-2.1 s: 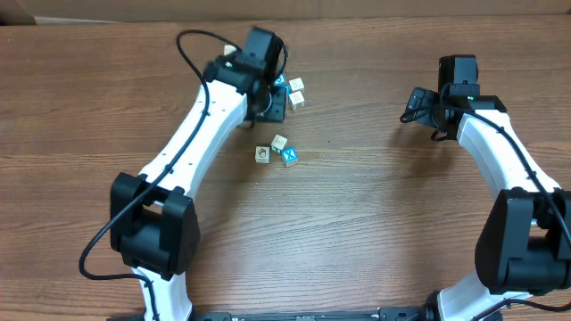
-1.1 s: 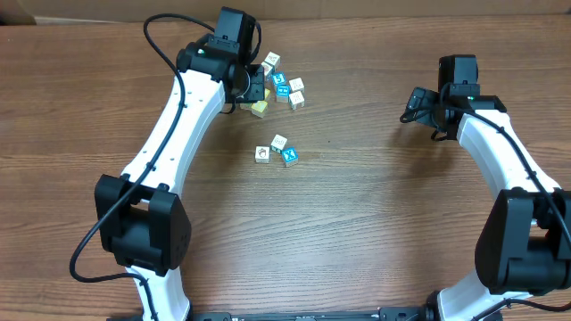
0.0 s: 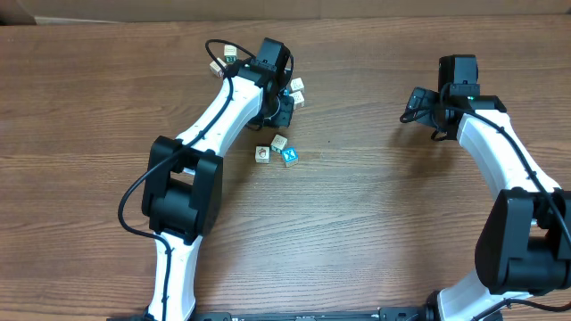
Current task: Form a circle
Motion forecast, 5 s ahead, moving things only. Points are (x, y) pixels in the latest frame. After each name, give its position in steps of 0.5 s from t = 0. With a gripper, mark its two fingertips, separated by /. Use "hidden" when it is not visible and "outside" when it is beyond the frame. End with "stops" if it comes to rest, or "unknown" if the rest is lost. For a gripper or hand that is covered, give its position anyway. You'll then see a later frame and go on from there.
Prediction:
robot's left gripper: (279, 121)/(279, 121) (282, 128)/(283, 128) (282, 130)/(282, 130) (277, 132)/(277, 132) (276, 134)/(276, 134) (274, 121)/(274, 121) (259, 130)/(259, 130) (260, 141)/(260, 141) (260, 145)/(260, 145) (264, 147)/(264, 147) (256, 146)/(257, 146)

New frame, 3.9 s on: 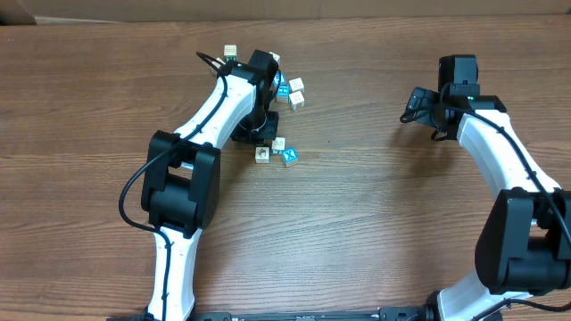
robot's left gripper: (260, 144)/(261, 144) (262, 146)/(262, 146) (259, 147)/(259, 147) (231, 144)/(232, 144) (213, 144)/(213, 144) (228, 109)/(229, 109) (245, 150)/(252, 150) (250, 154)/(272, 157) (252, 158)/(272, 161) stops

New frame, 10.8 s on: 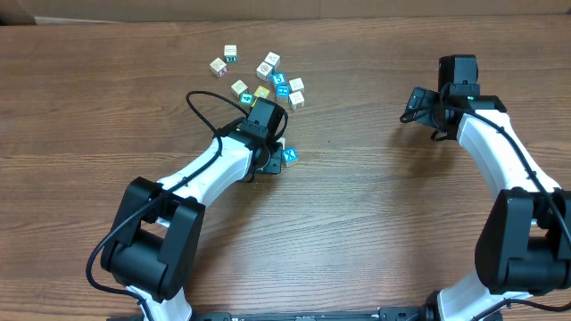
robot's left gripper: (256, 161)/(273, 162) (253, 127)/(273, 127) (178, 112)/(212, 102) (159, 120)/(185, 110) (189, 112)/(214, 104) (161, 125)/(200, 111) (156, 125)/(195, 111) stops
robot's right gripper: (417, 106)/(458, 119) (417, 106)/(458, 119) (417, 106)/(458, 119) (417, 106)/(458, 119) (417, 106)/(458, 119) (417, 106)/(458, 119) (417, 106)/(458, 119) (417, 106)/(458, 119) (417, 106)/(458, 119) (417, 101)/(458, 114) (394, 106)/(420, 115)

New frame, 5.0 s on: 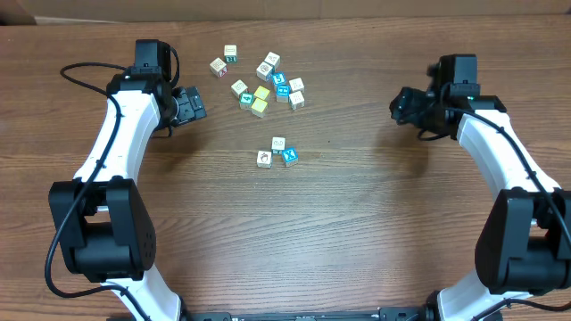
robot's right gripper: (394, 106)/(420, 115) (347, 124)/(366, 123) (298, 150)/(318, 143) (286, 159)/(306, 151) (285, 161)/(304, 154) (289, 160)/(300, 156) (289, 162)/(298, 159) (289, 163)/(298, 161) (288, 164)/(297, 163) stops

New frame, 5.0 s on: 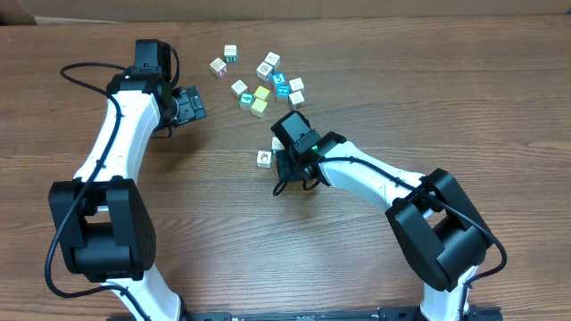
robot's right gripper: (287, 168)/(297, 166) (286, 168)/(297, 166) (287, 168)/(299, 166) (285, 167)/(301, 165) (285, 155)/(301, 152) (306, 155)/(306, 155) (310, 159)/(310, 159) (310, 159)/(310, 159) (305, 162)/(305, 162) (302, 162)/(302, 162) (300, 162)/(301, 162)

